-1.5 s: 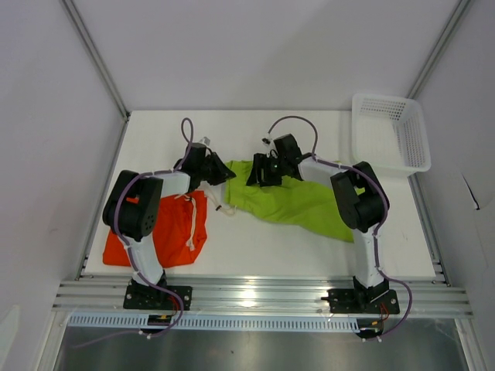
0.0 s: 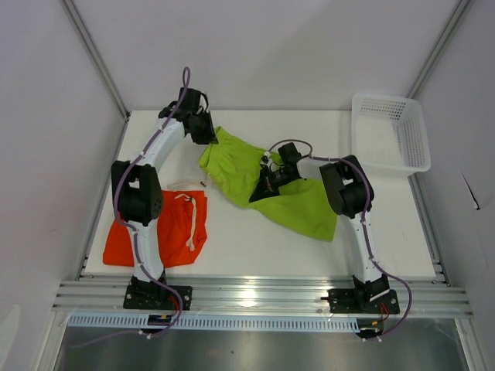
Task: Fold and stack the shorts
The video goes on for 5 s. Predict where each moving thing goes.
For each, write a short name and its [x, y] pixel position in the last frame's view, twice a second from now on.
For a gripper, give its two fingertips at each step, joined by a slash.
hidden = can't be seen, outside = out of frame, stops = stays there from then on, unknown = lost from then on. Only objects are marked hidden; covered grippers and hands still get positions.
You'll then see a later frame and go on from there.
lime green shorts: [271, 185] [264, 186] [256, 188] [249, 189] [249, 189] [249, 188] [248, 186] [248, 185] [248, 185] [248, 185] [246, 193]
robot's left gripper: [214, 143]/[216, 143] [216, 128]/[219, 127] [219, 129]/[221, 129] [216, 131]/[219, 131] [218, 130]/[220, 131] [216, 129]/[219, 130] [217, 127]/[220, 128] [216, 123]/[219, 124] [216, 124]/[219, 125] [216, 124]/[219, 125] [221, 128]/[224, 129]
robot's right gripper: [250, 202]/[250, 202] [220, 202]/[220, 202] [212, 200]/[212, 200] [220, 194]/[220, 194] [220, 197]/[220, 197] [230, 202]/[230, 202] [232, 210]/[232, 210] [234, 212]/[234, 212] [233, 207]/[238, 211] [258, 197]/[258, 197] [265, 210]/[265, 210]

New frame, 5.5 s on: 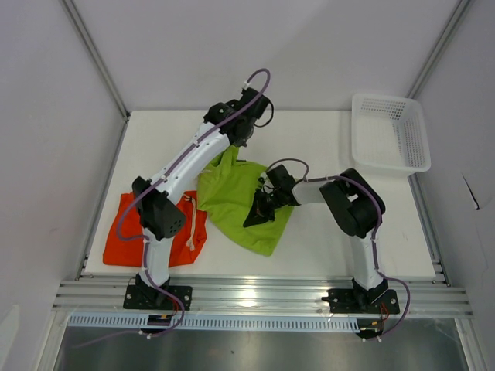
lime green shorts: [244, 201] [250, 205] [252, 207] [254, 207] [257, 207] [263, 207] [263, 207] [264, 207] [263, 205] [261, 203] [261, 201]
robot's left gripper: [228, 137]/[231, 138] [243, 157]/[246, 158] [256, 161]/[259, 161] [265, 168]/[268, 168] [264, 166]/[267, 166] [266, 164]/[269, 164] [266, 163]/[269, 164] [273, 170]/[276, 170] [275, 174]/[301, 172] [261, 177]/[287, 177] [263, 195]/[284, 198]
robot's right gripper: [245, 225]/[245, 225] [240, 219]/[240, 219] [238, 218]/[238, 218] [238, 216]/[240, 218] [261, 202]/[268, 208] [291, 199]/[304, 205] [295, 204]/[306, 209] [297, 203]/[298, 203] [296, 199]/[300, 200] [304, 189]/[318, 201] [286, 188]/[297, 200]

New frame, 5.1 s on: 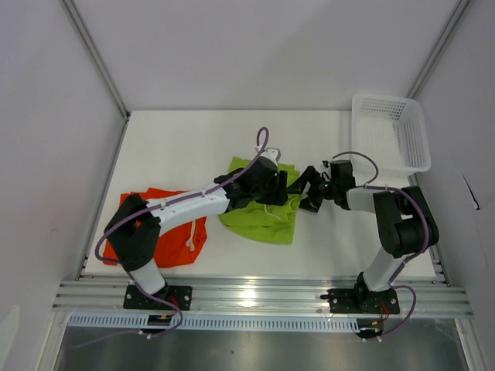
lime green shorts: [261, 201] [260, 201] [256, 199] [253, 199] [253, 199] [252, 197] [249, 198] [247, 201] [253, 201] stops
robot's left gripper: [269, 195]/[286, 198] [283, 209]/[288, 211] [283, 212]/[291, 216] [283, 229]/[288, 233] [279, 223]/[285, 228] [277, 221]/[283, 224] [283, 225]/[287, 228] [284, 227]/[290, 231] [274, 204]/[296, 217] [236, 207]/[257, 212] [243, 218]/[255, 221]
robot's right gripper: [284, 191]/[294, 203] [284, 192]/[287, 197] [282, 192]/[283, 194] [279, 187]/[280, 189] [278, 185]/[279, 187] [275, 180]/[276, 182] [268, 181]/[269, 183] [271, 192]/[272, 193] [272, 181]/[282, 188] [281, 179]/[300, 192] [269, 216]/[285, 235]

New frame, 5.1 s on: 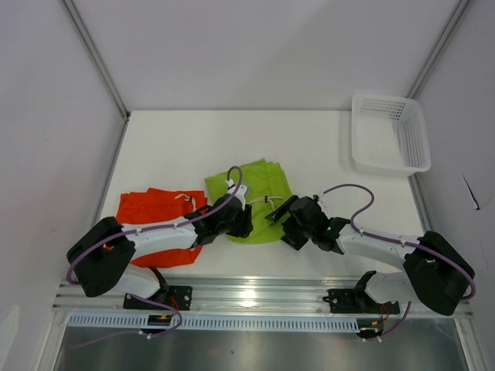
lime green shorts: [252, 201] [252, 202] [252, 202] [256, 200] [268, 195] [273, 189] [273, 189] [273, 189] [272, 191] [262, 197] [262, 202]
robot's left gripper: [242, 224]/[252, 227] [250, 230]/[257, 232] [252, 231]/[259, 233] [257, 228]/[265, 230] [230, 186]/[247, 184] [231, 177]/[252, 174] [239, 171]/[258, 167] [248, 175]/[264, 173] [259, 181]/[260, 181] [245, 188]/[245, 188] [239, 198]/[239, 198]
robot's right gripper: [267, 217]/[282, 236] [260, 218]/[274, 238] [259, 220]/[271, 239] [274, 221]/[274, 221] [302, 213]/[302, 213] [306, 204]/[306, 204] [305, 204]/[305, 204] [305, 204]/[305, 204] [304, 205]/[304, 205] [290, 205]/[290, 205] [285, 201]/[304, 206]

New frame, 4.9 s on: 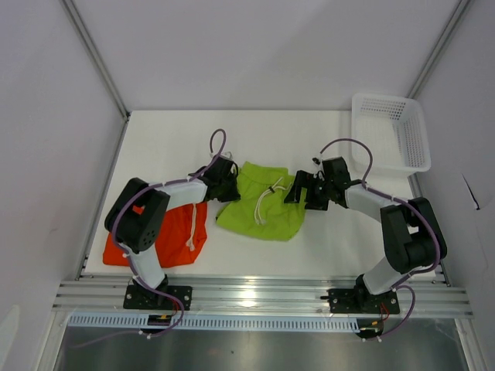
lime green shorts: [262, 202] [262, 202] [262, 202] [261, 202] [258, 203] [253, 202] [215, 204] [169, 208] [151, 217] [152, 224] [154, 227]
robot's left gripper: [239, 198]/[239, 198] [239, 198]/[239, 198] [238, 198]/[238, 198] [238, 198]/[238, 198] [241, 196]/[241, 196] [239, 190]/[239, 190] [212, 180]/[212, 180] [145, 196]/[145, 196] [123, 210]/[123, 210] [129, 219]/[129, 218] [112, 230]/[131, 208]
robot's right gripper: [285, 201]/[304, 206] [287, 199]/[306, 204] [291, 201]/[311, 207] [282, 202]/[294, 204] [284, 205]/[284, 205] [274, 199]/[274, 199] [249, 198]/[249, 198] [194, 212]/[194, 212] [172, 214]/[172, 214] [174, 220]/[174, 220] [183, 230]/[197, 227]

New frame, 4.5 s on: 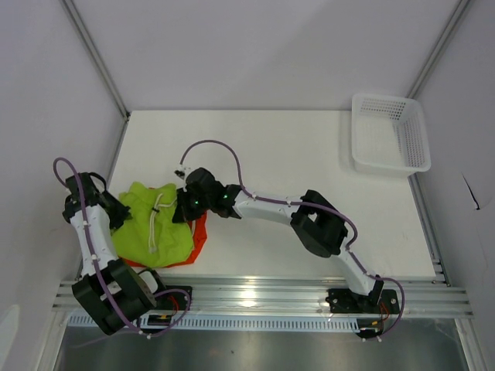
lime green shorts: [152, 225] [154, 227] [156, 229] [158, 229] [160, 227] [161, 226] [160, 226] [160, 224] stops
robot's left gripper: [128, 220]/[130, 218] [111, 229]/[130, 207] [118, 203]/[136, 183] [137, 196]/[150, 176] [148, 196]/[159, 177] [145, 187]/[156, 168] [136, 184]/[144, 164] [143, 188]/[149, 169] [144, 186]/[150, 168] [139, 160]/[151, 141] [169, 158]/[189, 145]
robot's right gripper: [175, 220]/[175, 220] [183, 229]/[198, 227] [177, 207]/[196, 204] [170, 210]/[186, 206] [191, 203]/[191, 203] [190, 195]/[197, 196] [165, 191]/[165, 191] [169, 203]/[169, 203] [174, 197]/[174, 197] [174, 184]/[188, 184] [234, 154]/[258, 151]

